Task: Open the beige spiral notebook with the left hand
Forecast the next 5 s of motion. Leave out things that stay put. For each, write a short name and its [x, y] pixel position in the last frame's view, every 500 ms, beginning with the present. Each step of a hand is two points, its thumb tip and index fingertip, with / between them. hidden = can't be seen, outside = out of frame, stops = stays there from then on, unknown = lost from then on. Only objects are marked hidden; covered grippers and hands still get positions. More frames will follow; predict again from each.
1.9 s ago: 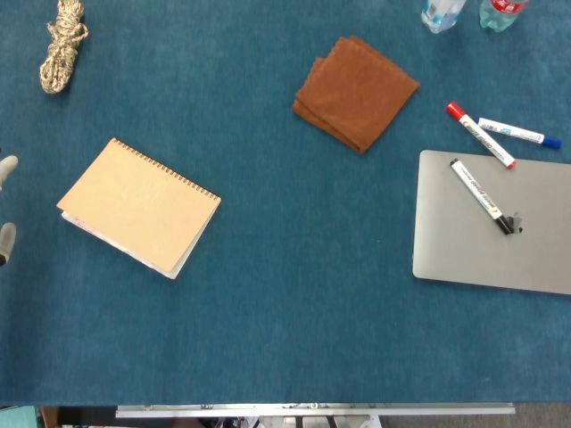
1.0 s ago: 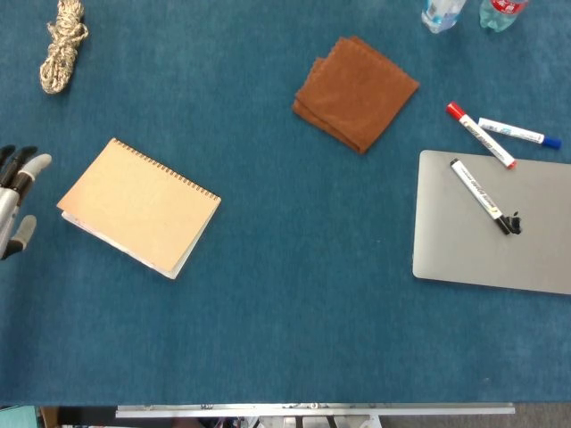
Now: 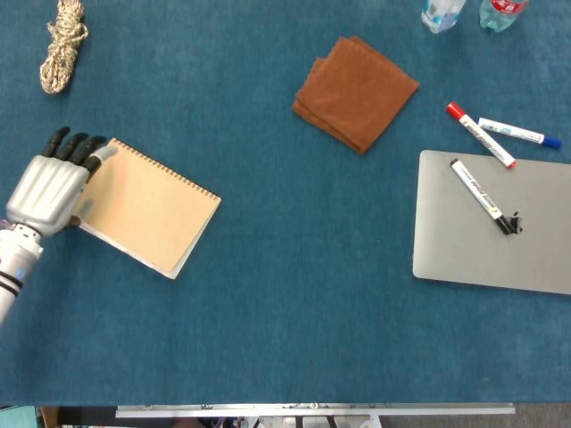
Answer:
beige spiral notebook: [141, 207] [141, 207] [141, 207] [140, 208] [137, 217] [135, 227] stops
left five-fingered robot hand: [90, 202]/[115, 149] [138, 200]/[164, 162] [188, 206]/[195, 168] [203, 216]/[200, 182] [206, 236]/[201, 202] [197, 266]/[199, 230] [135, 245]/[165, 204] [100, 247]/[135, 205] [100, 253]/[135, 210] [84, 258]/[116, 214] [84, 263]/[116, 220]

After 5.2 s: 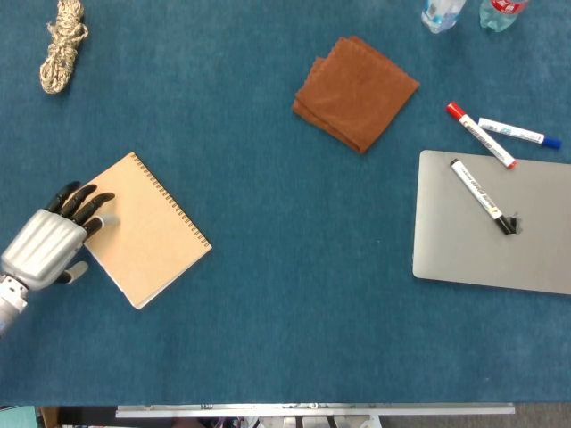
beige spiral notebook: [135, 229] [136, 229] [140, 227] [154, 220] [170, 211] [181, 200] [187, 191] [189, 185] [179, 188] [154, 198] [130, 209]
left five-fingered robot hand: [86, 265]/[118, 222] [93, 265]/[125, 223] [106, 264]/[138, 225] [126, 259]/[151, 229] [149, 255]/[164, 235] [168, 243]/[175, 235] [179, 231]/[186, 225] [182, 219]/[193, 215] [164, 212]/[174, 210] [134, 206]/[144, 206] [129, 196]/[137, 202]

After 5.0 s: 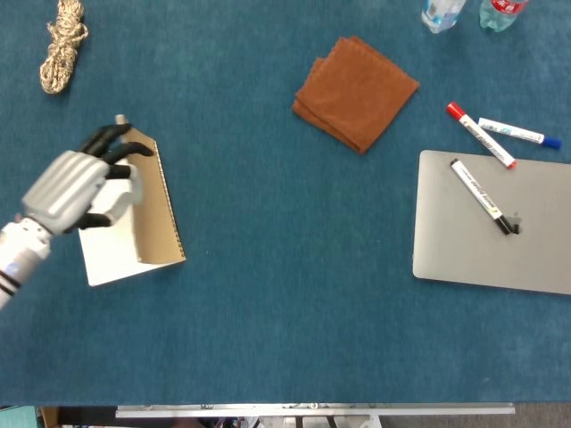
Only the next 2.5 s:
beige spiral notebook: [130, 209] [155, 206] [176, 212] stops
left five-fingered robot hand: [129, 196]/[137, 202] [207, 199]/[216, 218] [248, 218]/[257, 229] [251, 228]/[271, 220] [206, 212]/[236, 171] [148, 190]/[174, 144]

